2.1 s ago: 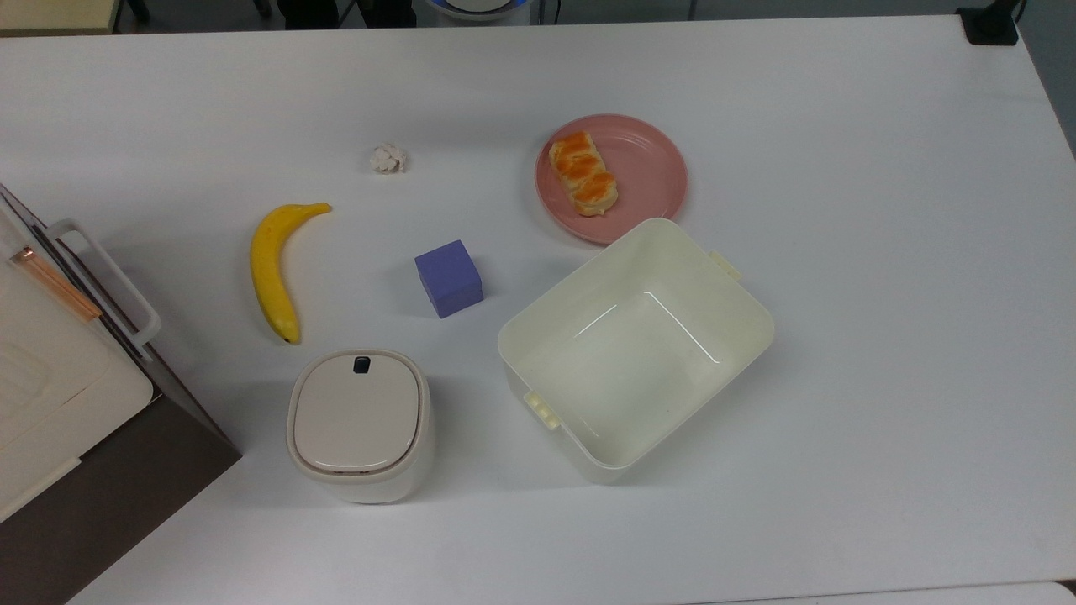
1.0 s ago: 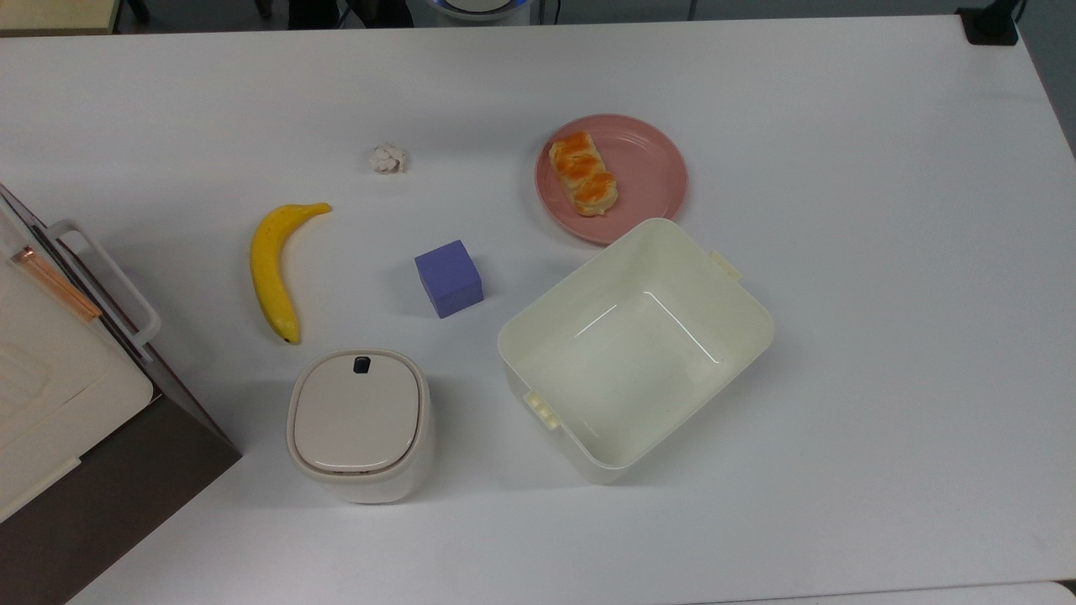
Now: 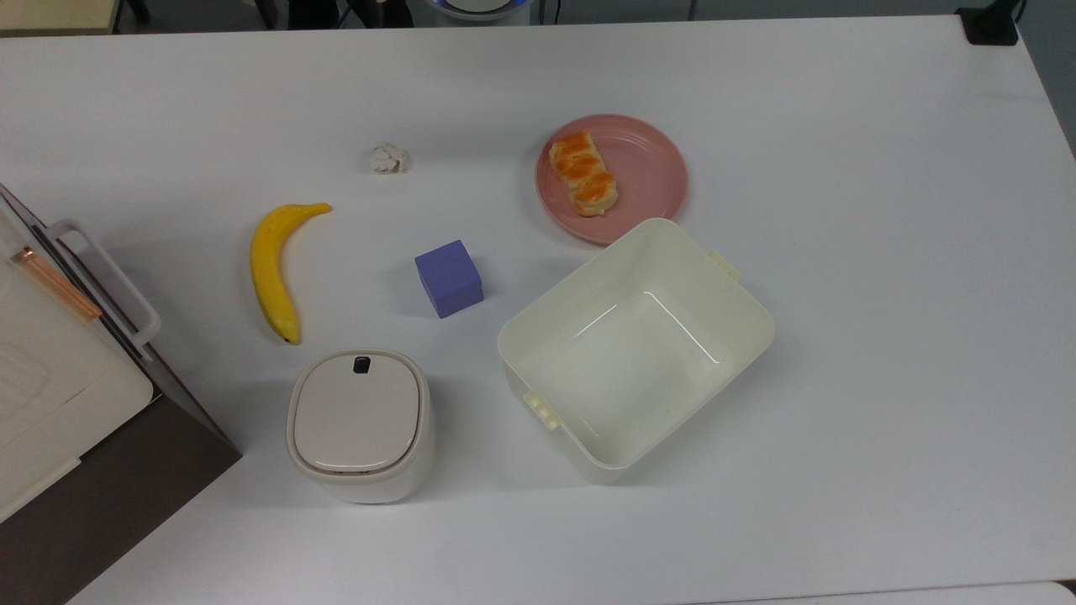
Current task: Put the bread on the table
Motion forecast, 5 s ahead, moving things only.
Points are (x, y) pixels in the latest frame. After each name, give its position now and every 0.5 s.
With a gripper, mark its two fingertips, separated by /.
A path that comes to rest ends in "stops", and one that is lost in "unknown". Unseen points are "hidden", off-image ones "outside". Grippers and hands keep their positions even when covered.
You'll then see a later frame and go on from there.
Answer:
robot gripper: outside outside outside outside (424, 56)/(516, 36) (498, 91)/(582, 56) (518, 146)/(595, 111) (523, 158)/(598, 124) (541, 178)/(613, 144) (548, 176)/(615, 143) (555, 174)/(607, 148)

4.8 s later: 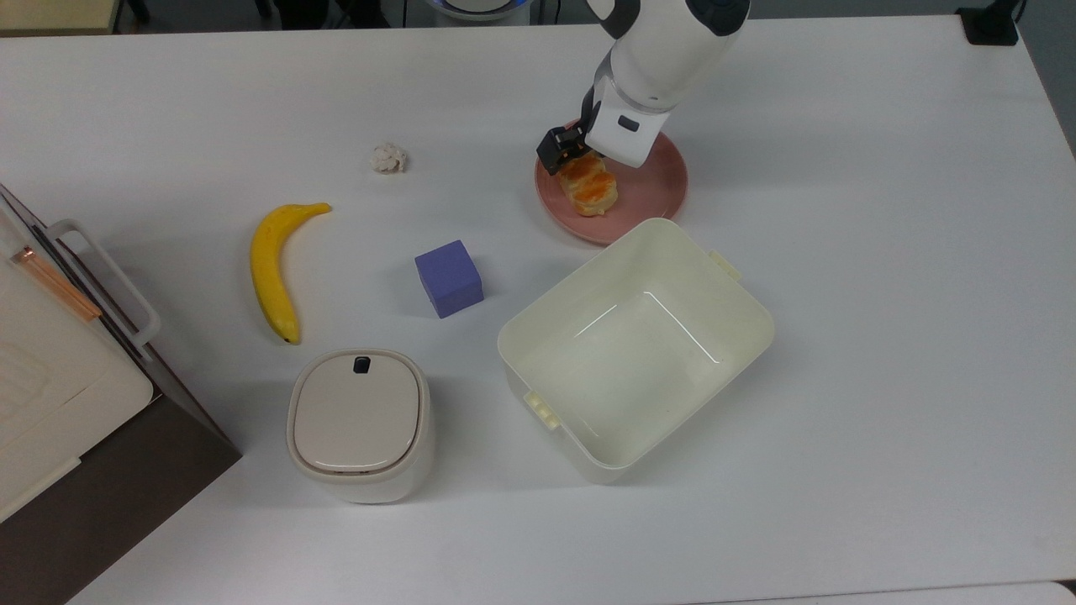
golden bread roll: (583, 173) (577, 176) (575, 176) (576, 173) (534, 174) (469, 180) (431, 192) (427, 193) stops
robot gripper: (551, 175)/(615, 143) (560, 173)/(596, 153) (563, 170)/(590, 155) (564, 165)/(591, 150) (519, 162)/(548, 152) (453, 166)/(484, 163) (416, 177)/(448, 181) (413, 181)/(445, 189) (385, 180)/(449, 187) (339, 133)/(428, 143) (294, 72)/(398, 85)

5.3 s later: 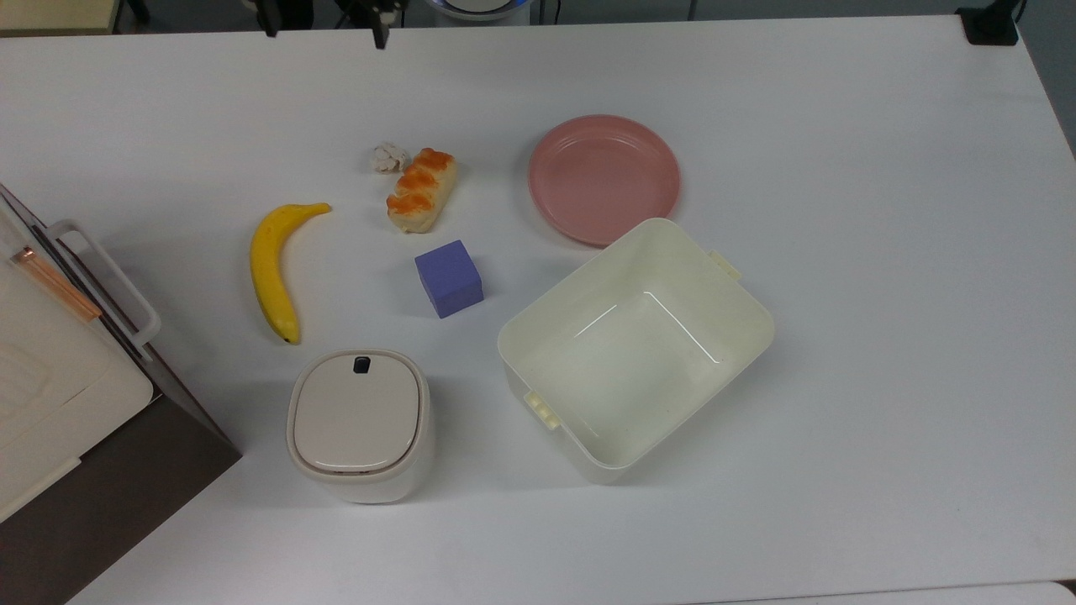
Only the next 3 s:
robot gripper: (271, 35)/(380, 47) (253, 26)/(362, 34) (249, 26)/(360, 28) (247, 19)/(358, 25) outside outside outside

